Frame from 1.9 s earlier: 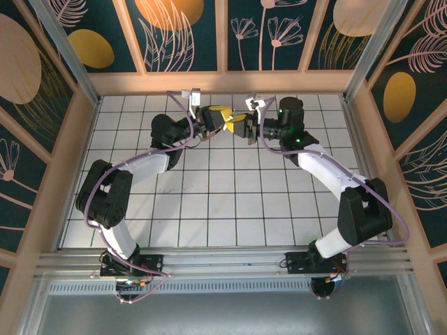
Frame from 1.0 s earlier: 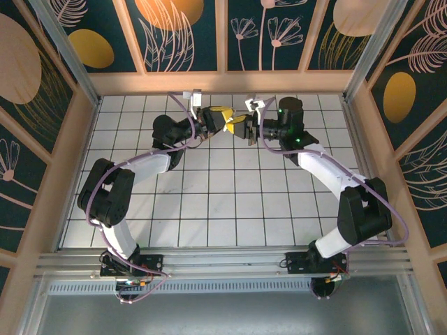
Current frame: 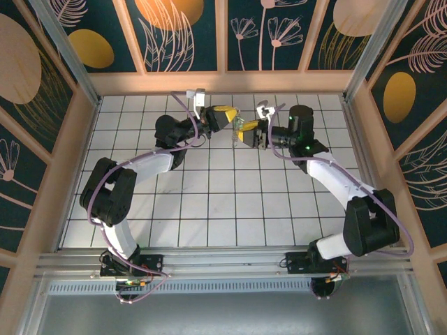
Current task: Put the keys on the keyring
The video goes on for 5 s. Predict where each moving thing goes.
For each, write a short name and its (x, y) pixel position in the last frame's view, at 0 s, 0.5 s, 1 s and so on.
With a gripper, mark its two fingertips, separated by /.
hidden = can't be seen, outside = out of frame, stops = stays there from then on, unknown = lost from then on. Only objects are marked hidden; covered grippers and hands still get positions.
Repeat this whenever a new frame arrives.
robot's left gripper: (235, 111)/(235, 111) (236, 111)/(236, 111) (237, 112)/(237, 112) (237, 112)/(237, 112) (237, 112)/(237, 112) (237, 111)/(237, 111) (238, 108)/(239, 111) (230, 103)/(233, 106) (234, 98)/(236, 103) (235, 108)/(236, 113) (236, 112)/(236, 116)
robot's right gripper: (238, 133)/(241, 129) (255, 121)/(260, 117) (253, 108)/(255, 105) (244, 109)/(245, 107) (241, 111)/(242, 109) (241, 110)/(241, 109) (243, 108)/(243, 108) (246, 106)/(246, 106) (243, 106)/(243, 106) (242, 113)/(242, 113) (242, 113)/(242, 113)

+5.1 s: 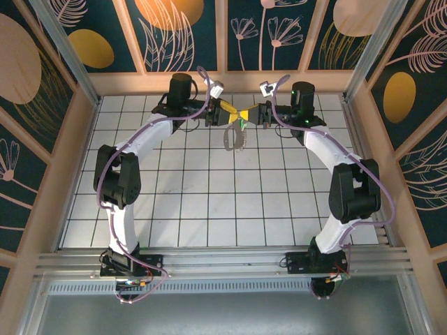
robot's right gripper: (241, 114)/(241, 114) (240, 113)/(240, 113) (240, 113)/(240, 113) (241, 113)/(242, 111) (246, 118)/(248, 115) (246, 122)/(247, 119) (247, 122)/(247, 122) (243, 124)/(244, 124) (248, 131)/(250, 128) (256, 127)/(260, 124) (235, 134)/(241, 130)

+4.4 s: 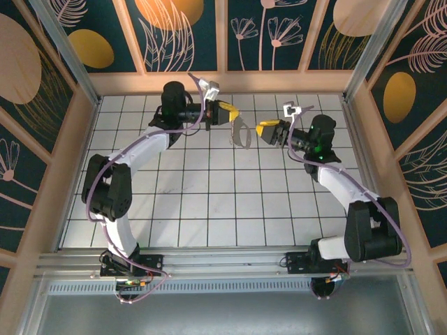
metal keyring plate with rings: (240, 133) (238, 136) (236, 140) (233, 144) (232, 144) (235, 144) stops
key with green tag: (235, 124) (235, 126) (235, 129) (235, 131) (236, 130) (238, 128) (240, 126) (243, 124) (242, 128) (239, 136) (236, 135)
robot's left gripper: (238, 112)/(238, 112) (235, 117)/(235, 117) (236, 120)/(236, 120) (236, 122)/(236, 122) stops
robot's right gripper: (257, 127)/(260, 124) (239, 133)/(244, 129) (236, 133)/(242, 129) (236, 131)/(242, 126) (235, 132)/(241, 127) (237, 128)/(239, 126) (240, 129)/(240, 129) (245, 129)/(245, 129) (248, 124)/(248, 124) (249, 120)/(249, 120) (249, 136)/(259, 129)

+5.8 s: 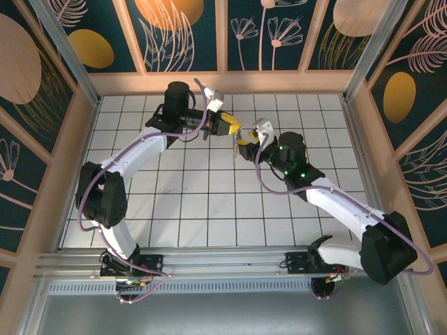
key with green tag: (238, 136) (242, 133) (241, 134) (244, 129) stops
robot's right gripper: (239, 141)/(249, 134) (241, 136)/(247, 131) (239, 134)/(248, 127) (242, 132)/(242, 132) (246, 130)/(247, 130) stops

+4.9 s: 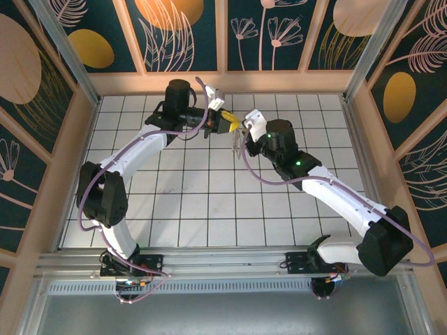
metal keyring plate with rings: (237, 143) (238, 144) (239, 144) (240, 141) (243, 138) (242, 138) (234, 144) (226, 150) (227, 156) stops
key with green tag: (246, 127) (246, 126) (246, 126) (249, 122) (249, 121) (248, 128) (246, 145) (244, 162) (243, 177) (241, 181) (241, 181)
robot's left gripper: (239, 124)/(239, 124) (239, 124)/(239, 124) (239, 124)/(239, 124) (239, 121)/(239, 126) (228, 114)/(231, 122) (192, 111)/(200, 117) (178, 106)/(189, 111) (179, 107)/(190, 112) (180, 107)/(191, 112) (180, 103)/(194, 109) (165, 101)/(186, 107)
robot's right gripper: (247, 128)/(247, 128) (247, 127)/(247, 127) (247, 126)/(247, 126) (249, 119)/(249, 119) (251, 120)/(251, 120) (248, 121)/(248, 121) (229, 124)/(229, 124) (241, 153)/(241, 153) (243, 174)/(243, 174) (233, 183)/(247, 176) (260, 142)/(282, 140)

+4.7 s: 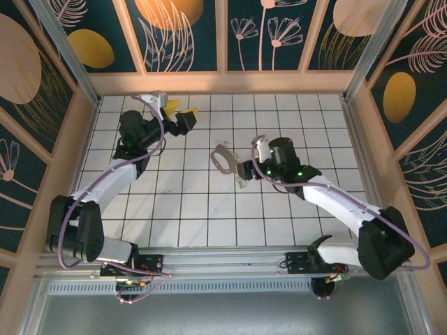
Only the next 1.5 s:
robot's left gripper: (178, 102)/(195, 109) (153, 113)/(177, 119) (128, 149)/(154, 149) (122, 156)/(147, 154)
robot's right gripper: (239, 166)/(255, 160) (285, 128)/(309, 133) (306, 138)/(330, 145) (304, 152)/(328, 158)

